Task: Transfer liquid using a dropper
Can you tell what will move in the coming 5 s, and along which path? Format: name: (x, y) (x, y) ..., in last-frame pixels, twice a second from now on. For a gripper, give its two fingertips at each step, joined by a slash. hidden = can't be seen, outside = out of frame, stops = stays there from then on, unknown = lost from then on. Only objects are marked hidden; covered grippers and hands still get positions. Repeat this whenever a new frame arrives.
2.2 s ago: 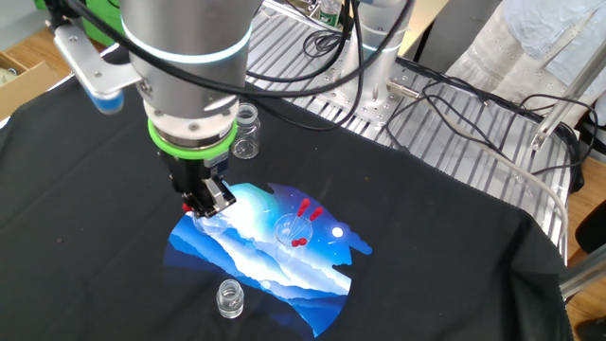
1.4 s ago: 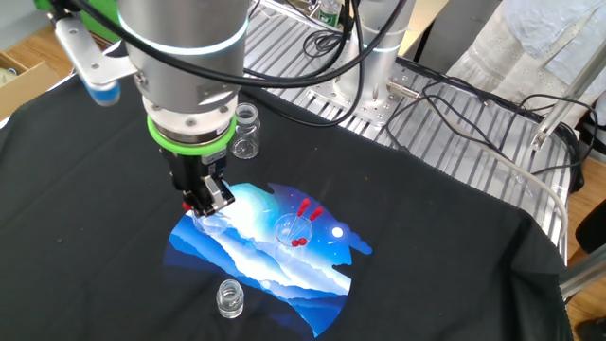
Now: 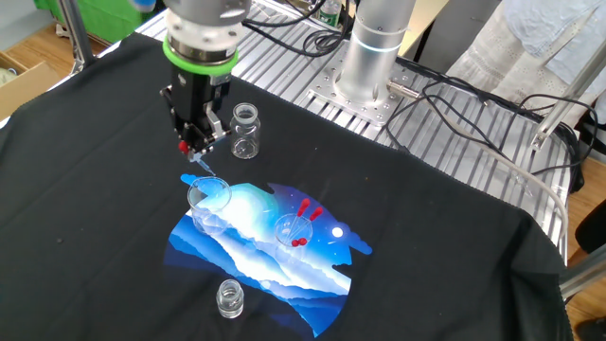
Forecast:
glass dropper with red bulb: (197, 158) (199, 161) (203, 170) (203, 180) (203, 189) (204, 197) (204, 200) (205, 203) (205, 204) (202, 207) (201, 207)
gripper: (191, 155)/(189, 152) (195, 158)/(193, 155) (196, 173)/(194, 170) (198, 182)/(196, 179) (198, 190)/(196, 188) (199, 195)/(197, 192) (199, 199)/(197, 196) (200, 200)/(198, 198) stops

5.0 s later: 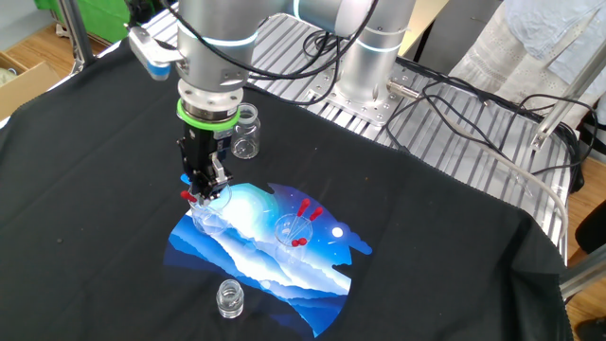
gripper: (203, 202)/(198, 195) (202, 198)/(192, 186) (195, 193)/(189, 186) (191, 193)/(186, 187) (190, 194)/(185, 187) (189, 195)/(184, 188) (191, 195)/(186, 188) (189, 196)/(184, 190) (187, 193)/(187, 192) (187, 191)/(186, 190) (185, 183)/(184, 182)

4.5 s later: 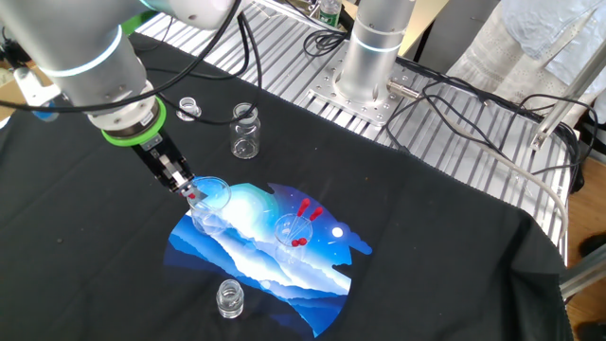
glass dropper with red bulb: (200, 203) (199, 194) (199, 186) (199, 178) (205, 167) (223, 165) (255, 170) (267, 181) (274, 195) (276, 207) (276, 210)
gripper: (187, 191)/(186, 190) (185, 183)/(184, 182) (186, 174)/(185, 174) (187, 161)/(187, 160) (198, 148)/(197, 147) (220, 144)/(219, 143) (250, 152)/(250, 151) (263, 166)/(262, 165) (271, 180)/(271, 179) (273, 191)/(272, 191) (272, 194)/(272, 193)

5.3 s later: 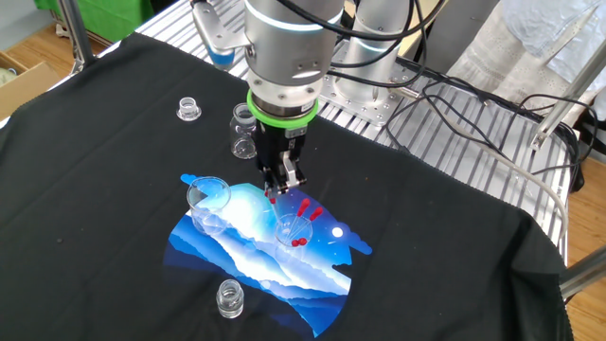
glass dropper with red bulb: (276, 209) (274, 212) (275, 212) (278, 211) (281, 210) (286, 210) (286, 211) (287, 215) (288, 219) stops
gripper: (272, 193)/(272, 192) (269, 198)/(269, 197) (270, 197)/(270, 197) (270, 196)/(270, 196) (275, 196)/(274, 195) (285, 194)/(284, 193) (284, 198)/(284, 197) (287, 204)/(287, 203) (290, 204)/(289, 203) stops

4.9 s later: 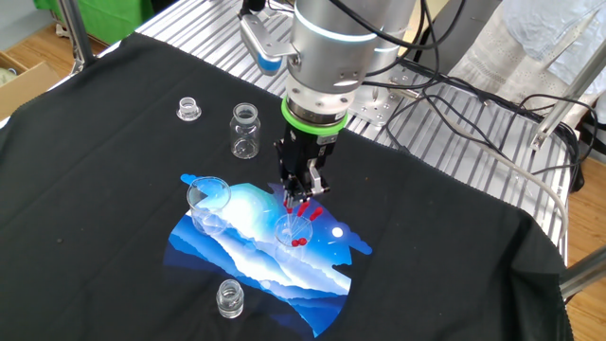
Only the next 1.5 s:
glass dropper with red bulb: (291, 219) (287, 221) (283, 224) (279, 226)
gripper: (292, 204)/(292, 203) (294, 207)/(290, 199) (294, 207)/(289, 198) (280, 196)/(276, 192)

